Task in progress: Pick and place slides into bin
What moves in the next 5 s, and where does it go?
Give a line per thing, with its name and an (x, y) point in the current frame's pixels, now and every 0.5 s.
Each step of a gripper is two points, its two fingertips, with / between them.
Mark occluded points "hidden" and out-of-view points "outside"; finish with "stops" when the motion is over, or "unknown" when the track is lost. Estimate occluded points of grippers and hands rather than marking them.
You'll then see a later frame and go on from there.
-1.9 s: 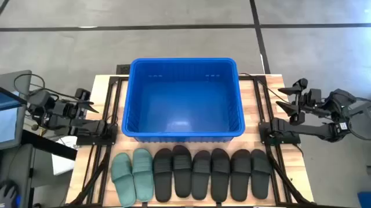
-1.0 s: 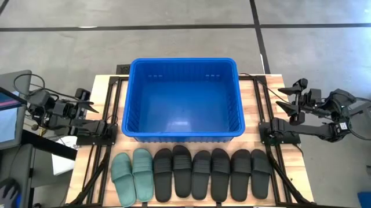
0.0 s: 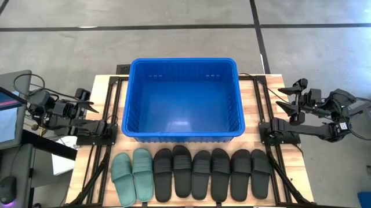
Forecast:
robot's left gripper: (100, 114)/(98, 121) (100, 114)/(96, 121) (101, 112)/(97, 118) (111, 101)/(110, 106) (117, 108)/(116, 113) (138, 122)/(134, 126) (147, 137)/(147, 142) (153, 147)/(154, 152) (142, 158)/(141, 164) (150, 164)/(150, 170) (160, 172)/(161, 178)
robot's right gripper: (275, 102)/(277, 90) (275, 102)/(277, 90) (275, 102)/(277, 90) (275, 102)/(278, 89) (284, 95)/(282, 85) (289, 74)/(287, 71) (274, 82)/(272, 80) (267, 81)/(265, 75) (248, 96)/(242, 87) (243, 112)/(236, 100) (238, 120)/(233, 108)

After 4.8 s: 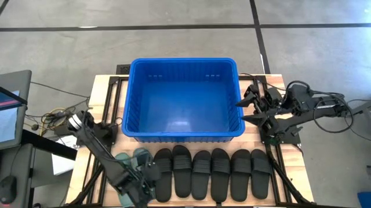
black slide sandal: (163, 175) (163, 175) (163, 175) (163, 174) (163, 174) (164, 177) (164, 177) (176, 156) (175, 117) (168, 82) (163, 83)
robot's left gripper: (160, 172)/(161, 177) (163, 165)/(165, 173) (164, 164)/(165, 173) (160, 159)/(163, 167) (162, 161)/(162, 161) (164, 165)/(164, 165) (161, 160)/(161, 160) (176, 140)/(176, 140) (179, 94)/(179, 94) (167, 76)/(167, 76) (163, 83)/(163, 83)
robot's right gripper: (240, 118)/(234, 106) (238, 121)/(232, 108) (237, 122)/(232, 109) (236, 122)/(231, 110) (235, 122)/(230, 110) (233, 123)/(228, 111) (233, 123)/(228, 111) (233, 124)/(228, 112) (235, 118)/(230, 105) (238, 112)/(233, 99) (234, 112)/(230, 100)

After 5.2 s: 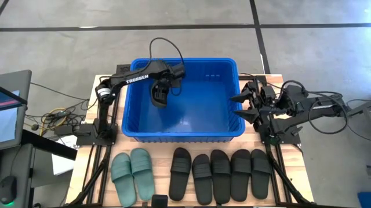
black slide sandal: (162, 86) (159, 89) (159, 87) (159, 84) (155, 89) (150, 92) (150, 98) stops
robot's left gripper: (160, 86)/(160, 86) (159, 88)/(159, 88) (161, 83)/(161, 83) (158, 81)/(158, 81) (154, 87)/(154, 87) (151, 87)/(151, 88) (151, 87)/(151, 93) (148, 90)/(148, 98) (153, 86)/(153, 94) (166, 81)/(167, 91) (182, 99)/(183, 107)
robot's right gripper: (233, 111)/(229, 99) (232, 109)/(229, 97) (232, 109)/(229, 97) (232, 110)/(228, 98) (232, 109)/(228, 98) (230, 105)/(227, 94) (223, 108)/(220, 97) (222, 110)/(220, 98) (223, 111)/(220, 99) (222, 116)/(219, 105) (229, 112)/(225, 100)

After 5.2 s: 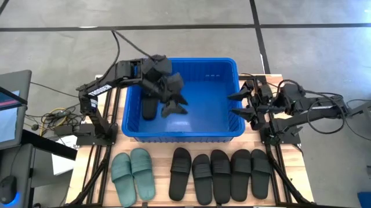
black slide sandal: (180, 174) (180, 174) (180, 174) (180, 174) (180, 174) (180, 174) (180, 172) (180, 176) (178, 175) (183, 151) (180, 108)
robot's left gripper: (188, 107)/(188, 116) (184, 120)/(187, 133) (167, 147)/(170, 158) (172, 160)/(174, 170) (178, 165)/(178, 174) (180, 163)/(180, 172) (181, 163)/(181, 164) (178, 163)/(178, 163) (177, 161)/(177, 161) (180, 135)/(180, 135) (176, 93)/(176, 93)
robot's right gripper: (231, 109)/(228, 97) (234, 127)/(229, 115) (233, 122)/(229, 109) (232, 124)/(228, 111) (232, 124)/(228, 112) (232, 125)/(228, 112) (231, 126)/(228, 113) (231, 126)/(228, 114) (231, 126)/(228, 114) (231, 126)/(228, 113) (229, 114)/(227, 102)

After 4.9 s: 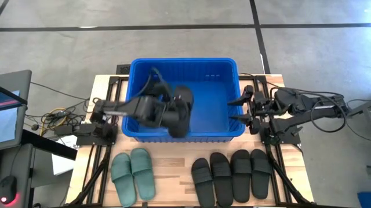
black slide sandal: (181, 112) (173, 83) (172, 84) (171, 90) (169, 93) (168, 94) (166, 95) (165, 98) stops
robot's left gripper: (177, 96)/(177, 97) (170, 78)/(170, 79) (171, 83)/(171, 83) (171, 89)/(171, 89) (167, 88)/(167, 88) (164, 89)/(164, 89) (161, 89)/(161, 91) (161, 88)/(161, 93) stops
robot's right gripper: (229, 115)/(227, 103) (230, 111)/(228, 100) (229, 107)/(228, 97) stops

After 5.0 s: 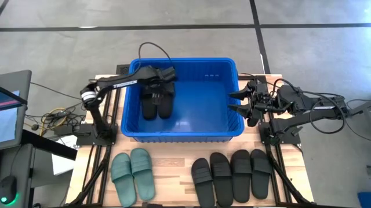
robot's left gripper: (161, 86)/(160, 94) (172, 84)/(174, 93) (186, 105)/(187, 114) (188, 133)/(189, 143) (196, 157)/(195, 168) (199, 162)/(201, 172) (200, 178)/(202, 187) (202, 183)/(204, 192) (202, 180)/(203, 188) (204, 175)/(204, 183) (205, 177)/(205, 185)
robot's right gripper: (228, 105)/(228, 95) (229, 112)/(227, 101) (235, 135)/(229, 124) (235, 141)/(230, 130) (222, 140)/(221, 129) (232, 160)/(227, 148) (236, 161)/(230, 150) (240, 159)/(234, 147) stops

